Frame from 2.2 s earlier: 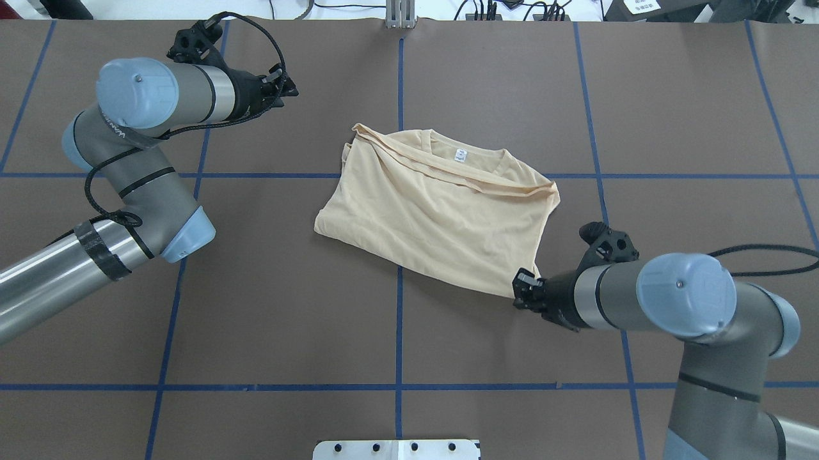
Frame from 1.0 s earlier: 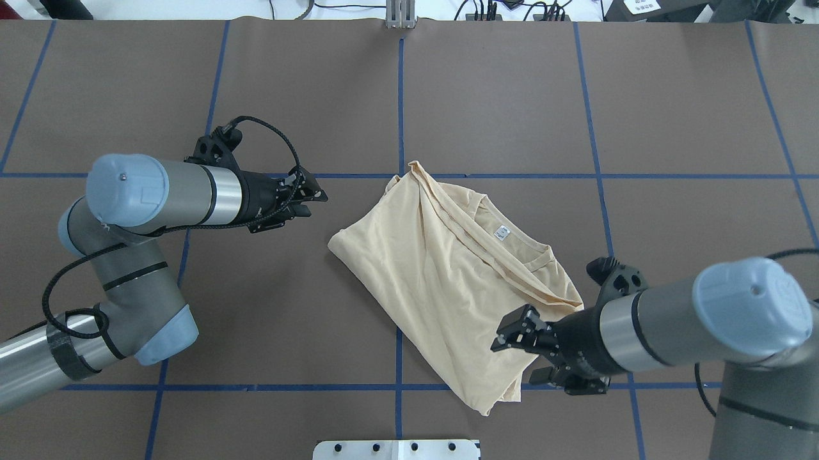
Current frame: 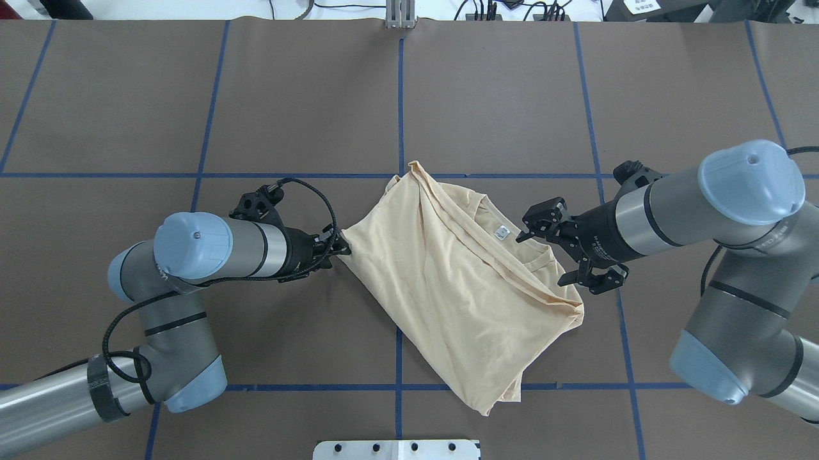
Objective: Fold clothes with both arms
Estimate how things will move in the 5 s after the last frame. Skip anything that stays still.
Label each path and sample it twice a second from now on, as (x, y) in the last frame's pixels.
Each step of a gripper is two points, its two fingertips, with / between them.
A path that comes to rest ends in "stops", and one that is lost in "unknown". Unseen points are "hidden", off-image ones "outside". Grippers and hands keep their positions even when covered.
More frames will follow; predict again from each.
cream T-shirt: (458, 282) (456, 280) (455, 278) (430, 254) (395, 219) (381, 206) stops
robot's left gripper: (330, 262)/(348, 249) (334, 250)/(350, 239) (342, 237)/(342, 237) (315, 183)/(316, 183) (318, 120)/(318, 120) (311, 99)/(327, 94) (293, 110)/(317, 103) (273, 111)/(297, 104) (259, 115)/(284, 107) stops
robot's right gripper: (520, 240)/(558, 279) (519, 239)/(558, 278) (519, 240)/(557, 279) (519, 240)/(557, 279) (518, 233)/(556, 272) (480, 227)/(516, 264) (440, 259)/(478, 293) (431, 279)/(473, 300) (429, 295)/(467, 294) (431, 298)/(455, 293) (446, 292)/(446, 292)

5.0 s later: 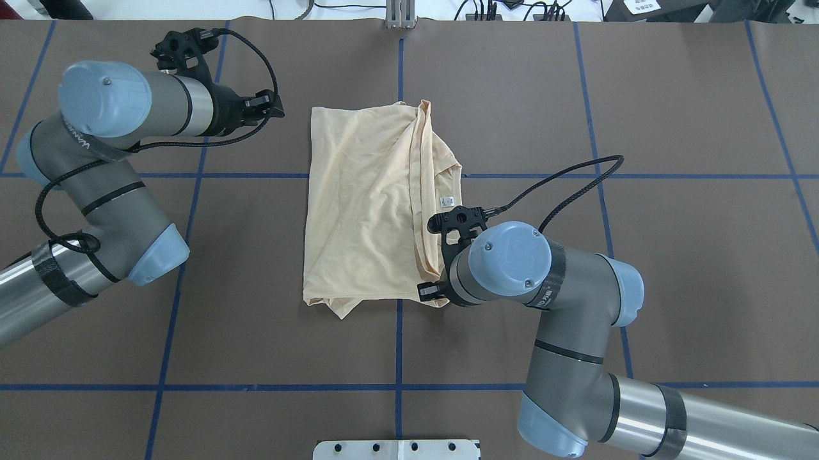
robot's left gripper: (257, 119)/(282, 111) (258, 120)/(283, 112) (258, 119)/(283, 111) (258, 120)/(283, 112) (258, 120)/(283, 112) (258, 120)/(283, 112) (259, 120)/(283, 112) (259, 120)/(284, 112) (264, 123)/(288, 112) (277, 139)/(299, 123) (274, 145)/(296, 129)
robot's right gripper: (445, 292)/(446, 292) (450, 304)/(451, 304) (451, 320)/(456, 320) (435, 304)/(473, 310) (438, 288)/(465, 309) (432, 280)/(456, 305) (437, 286)/(450, 299) (445, 295)/(446, 296) (450, 293)/(450, 294) (456, 299)/(457, 300) (443, 282)/(450, 290)

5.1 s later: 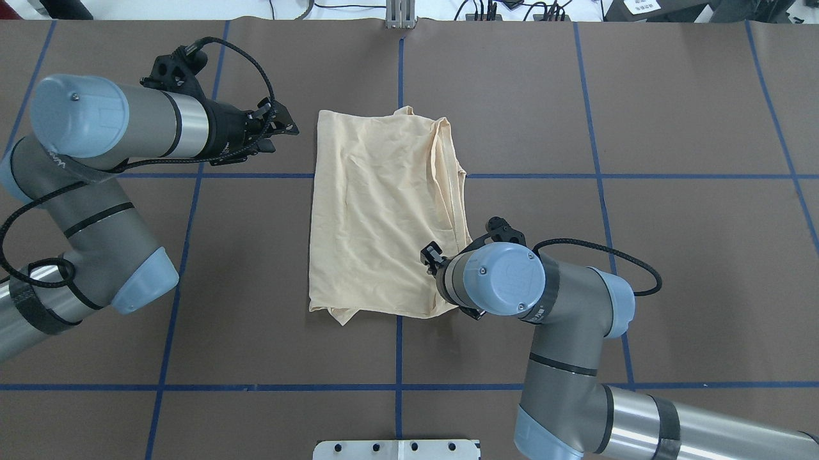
cream T-shirt: (386, 215) (386, 215) (386, 215) (386, 215) (386, 215) (386, 214) (386, 214) (390, 218) (395, 225) (400, 232) (402, 235)
robot's left gripper: (274, 145)/(296, 129) (274, 146)/(295, 131) (275, 148)/(296, 133) (275, 148)/(296, 132) (275, 147)/(296, 131) (275, 148)/(296, 132) (276, 149)/(297, 133) (286, 160)/(306, 142) (297, 200)/(316, 181) (311, 278)/(329, 258) (314, 314)/(335, 292)
robot's right gripper: (436, 275)/(449, 290) (430, 266)/(451, 292) (437, 274)/(461, 303) (437, 281)/(463, 312) (438, 283)/(458, 307) (447, 292)/(448, 294) (448, 284)/(449, 285) (454, 286)/(455, 287) (458, 297)/(459, 299) (465, 311)/(466, 313) (464, 315)/(466, 317)

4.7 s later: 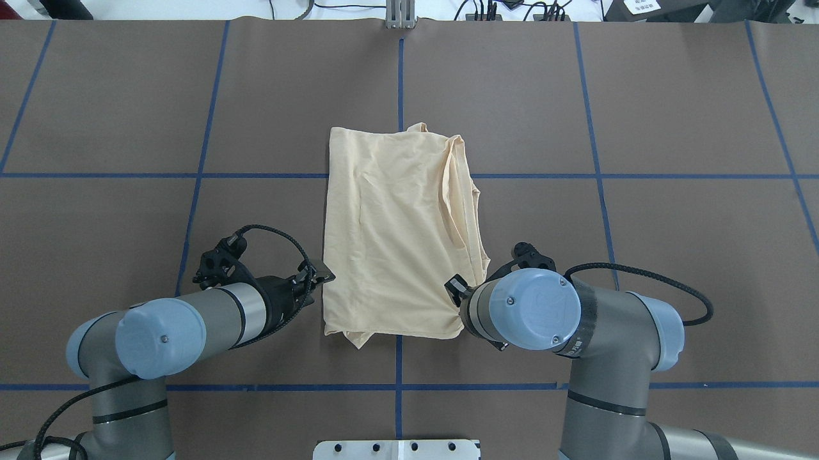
cream T-shirt: (402, 234) (402, 235) (402, 235) (402, 235) (403, 239) (405, 252) (405, 243) (407, 222) (403, 211) (399, 200) (399, 199)
robot's left gripper: (312, 294)/(331, 273) (316, 321)/(336, 299) (319, 331)/(339, 312) (329, 328)/(334, 323) (336, 330)/(336, 329) (330, 341)/(330, 340) (331, 289)/(332, 288) (329, 210)/(329, 209) (325, 169)/(325, 168) (314, 136)/(319, 132) (283, 121)/(314, 93)
robot's right gripper: (465, 313)/(466, 314) (464, 316)/(465, 317) (463, 317)/(465, 318) (463, 317)/(465, 318) (465, 316)/(467, 318) (480, 328)/(482, 330) (483, 277)/(484, 278) (473, 209)/(474, 210) (457, 176)/(458, 178) (449, 148)/(454, 153) (455, 92)/(486, 119)

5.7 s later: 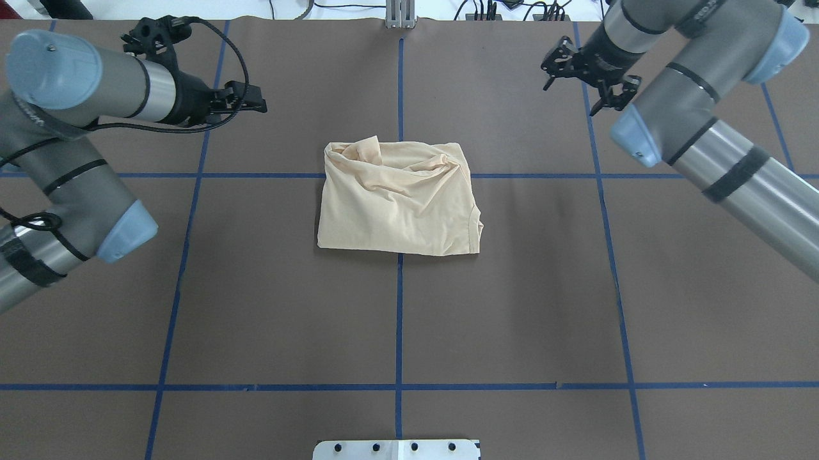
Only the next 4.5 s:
robot's left gripper: (223, 118)/(264, 106) (70, 109)/(112, 121) outside outside outside stops
robot's right gripper: (545, 88)/(587, 111) (686, 86)/(737, 91) (813, 108)/outside outside outside outside outside outside outside outside

